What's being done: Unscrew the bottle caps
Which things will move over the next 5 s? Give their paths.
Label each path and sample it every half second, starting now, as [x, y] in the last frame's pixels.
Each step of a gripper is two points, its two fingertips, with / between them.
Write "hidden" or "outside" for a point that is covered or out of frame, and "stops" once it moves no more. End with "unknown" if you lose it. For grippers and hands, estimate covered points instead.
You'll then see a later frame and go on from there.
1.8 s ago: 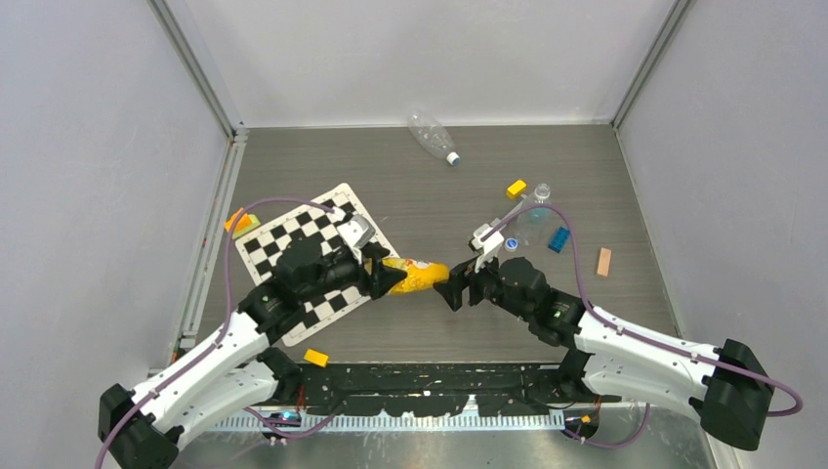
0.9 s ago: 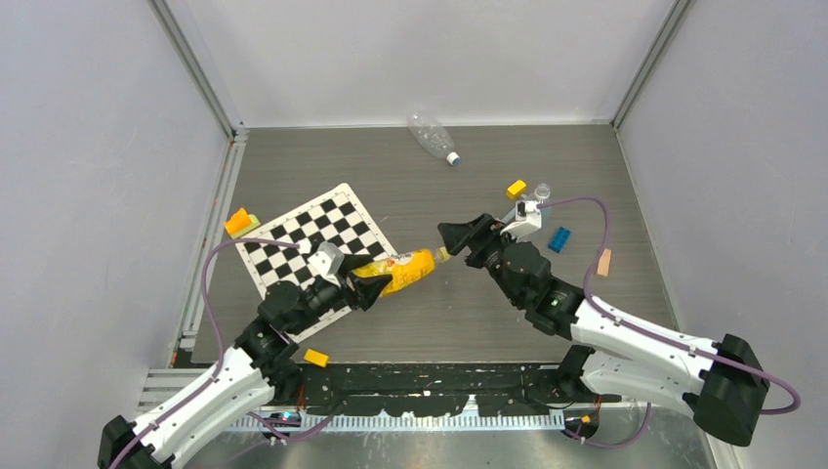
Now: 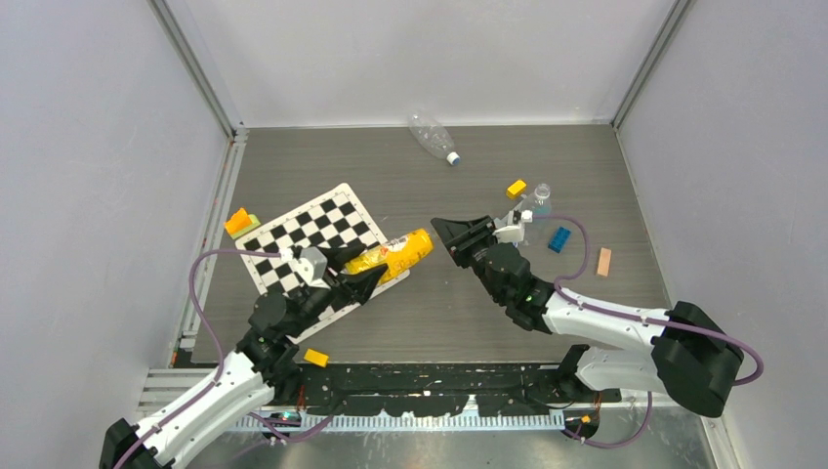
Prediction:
yellow bottle with yellow cap: [391, 257] [402, 269] [402, 285] [394, 286] [387, 279] [383, 285] [382, 292] [385, 298] [390, 309] [388, 308] [381, 296]
robot's left gripper: [367, 246]/[386, 263] [368, 244]/[397, 270] [390, 262]/[414, 288] [401, 267]/[417, 282] [396, 263]/[408, 275] [387, 265]/[399, 281] [392, 269]/[402, 287] [397, 276]/[406, 294] [407, 292]/[413, 311] [409, 302]/[413, 320] [382, 271]/[394, 288]
robot's right gripper: [434, 220]/[439, 228] [437, 221]/[446, 225] [425, 232]/[437, 233] [417, 235]/[427, 234] [422, 236]/[439, 235] [422, 241]/[437, 240] [421, 253]/[428, 253] [427, 266]/[433, 263] [437, 285]/[441, 278] [439, 293]/[443, 285] [438, 259]/[452, 252]

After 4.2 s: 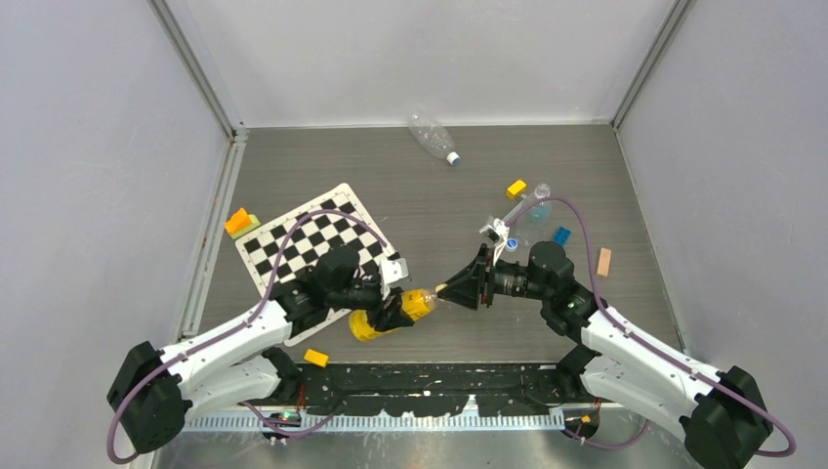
yellow bottle with yellow cap: [392, 315] [385, 303] [378, 291] [376, 284] [380, 285] [380, 289] [378, 289] [378, 289] [379, 294] [382, 311] [383, 324]
robot's left gripper: [409, 301]/[414, 319] [402, 288]/[409, 306] [374, 262]/[388, 278] [379, 265]/[392, 281] [388, 270]/[399, 288] [386, 268]/[397, 286] [384, 267]/[396, 285] [385, 268]/[397, 286] [387, 272]/[398, 290] [395, 294]/[402, 314] [400, 320]/[403, 339]
robot's right gripper: [439, 292]/[442, 284] [439, 282]/[448, 270] [438, 251]/[453, 249] [433, 248]/[447, 249] [423, 257]/[431, 258] [422, 262]/[433, 261] [421, 265]/[432, 264] [420, 263]/[429, 262] [422, 268]/[428, 266] [430, 289]/[433, 282] [434, 312]/[435, 300]

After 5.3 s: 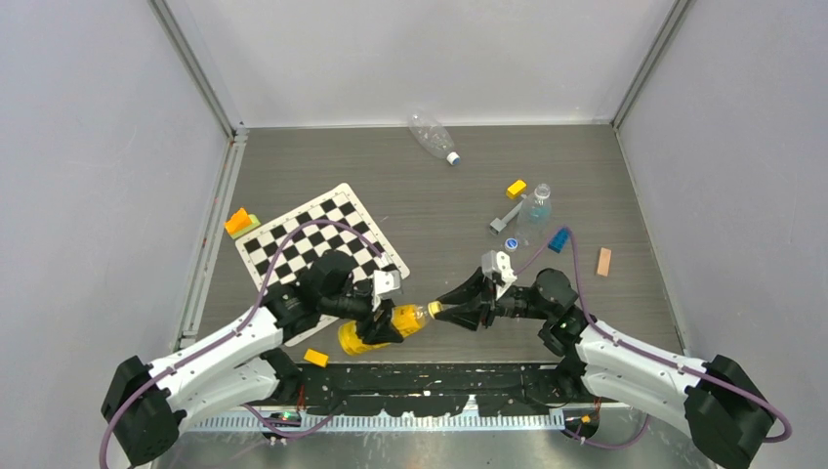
yellow bottle with yellow cap: [384, 326] [386, 299] [384, 288] stops
robot's left gripper: [402, 319]/[404, 338] [397, 278]/[406, 298] [388, 269]/[399, 288] stops
robot's right gripper: [436, 310]/[437, 297] [441, 265]/[450, 256] [427, 258]/[438, 254] [422, 267]/[430, 264] [426, 254]/[435, 252] [421, 258]/[430, 256] stops

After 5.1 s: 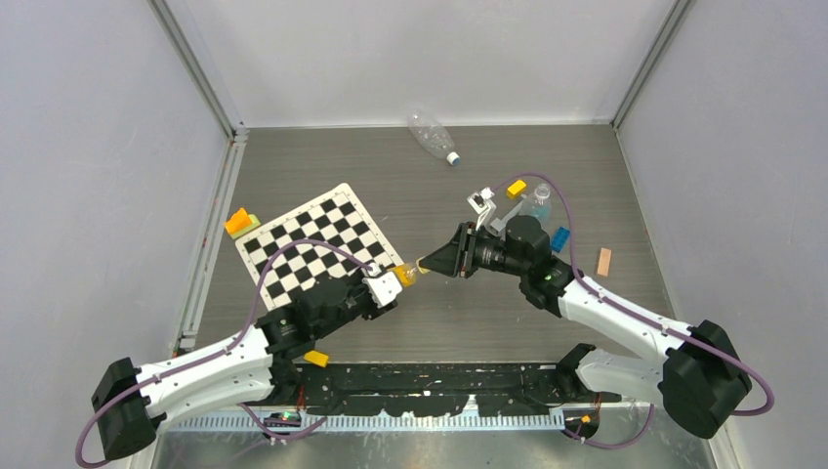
yellow bottle with yellow cap: [383, 289] [382, 303] [384, 306] [379, 284] [381, 287] [382, 288] stops
robot's left gripper: [386, 270]/[398, 289] [391, 283]/[401, 303] [396, 292]/[403, 311] [387, 268]/[398, 286] [386, 269]/[398, 287] [387, 268]/[399, 286] [388, 268]/[399, 287] [401, 280]/[409, 300] [395, 278]/[404, 297] stops
robot's right gripper: [422, 261]/[427, 259] [425, 276]/[427, 268] [428, 287]/[428, 270] [433, 249]/[441, 242] [423, 249]/[431, 249] [421, 260]/[427, 259] [424, 260]/[425, 260] [434, 282]/[435, 279] [430, 259]/[439, 254] [424, 261]/[434, 258] [425, 261]/[433, 259]

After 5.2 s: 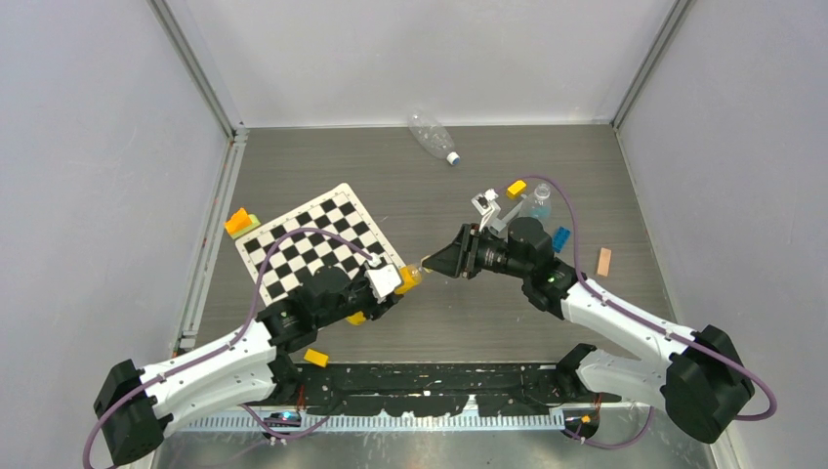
robot's left gripper: [393, 274]/[403, 294] [397, 279]/[406, 299] [400, 292]/[407, 312] [392, 277]/[401, 296] [383, 265]/[396, 283] [380, 260]/[394, 277] [382, 263]/[395, 279] [384, 267]/[397, 284] [406, 297]/[411, 318] [400, 285]/[407, 305] [388, 268]/[399, 285]
robot's right gripper: [425, 261]/[431, 259] [429, 273]/[433, 267] [432, 293]/[431, 280] [429, 277]/[434, 252] [433, 252]/[446, 241] [431, 234]/[441, 235] [414, 243]/[423, 245] [414, 251]/[419, 250] [435, 300]/[434, 286] [430, 284]/[438, 260] [436, 258]/[449, 250]

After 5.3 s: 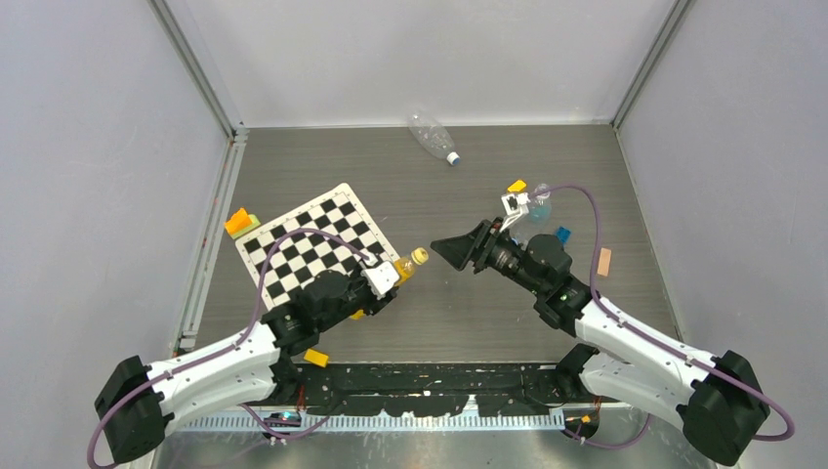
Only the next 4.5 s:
yellow bottle with yellow cap: [386, 285] [385, 286] [384, 286] [387, 293] [387, 316] [389, 304] [384, 287] [382, 284] stops
robot's left gripper: [386, 268]/[398, 285] [386, 269]/[398, 286] [385, 268]/[397, 285] [395, 279]/[405, 298] [398, 304]/[403, 324] [395, 286]/[403, 306] [383, 269]/[395, 287] stops
robot's right gripper: [433, 242]/[446, 239] [420, 245]/[433, 246] [417, 252]/[424, 252] [421, 273]/[423, 263] [424, 302]/[419, 288] [422, 287]/[423, 265] [420, 264]/[428, 250] [414, 245]/[425, 242] [409, 251]/[421, 250] [409, 251]/[416, 250]

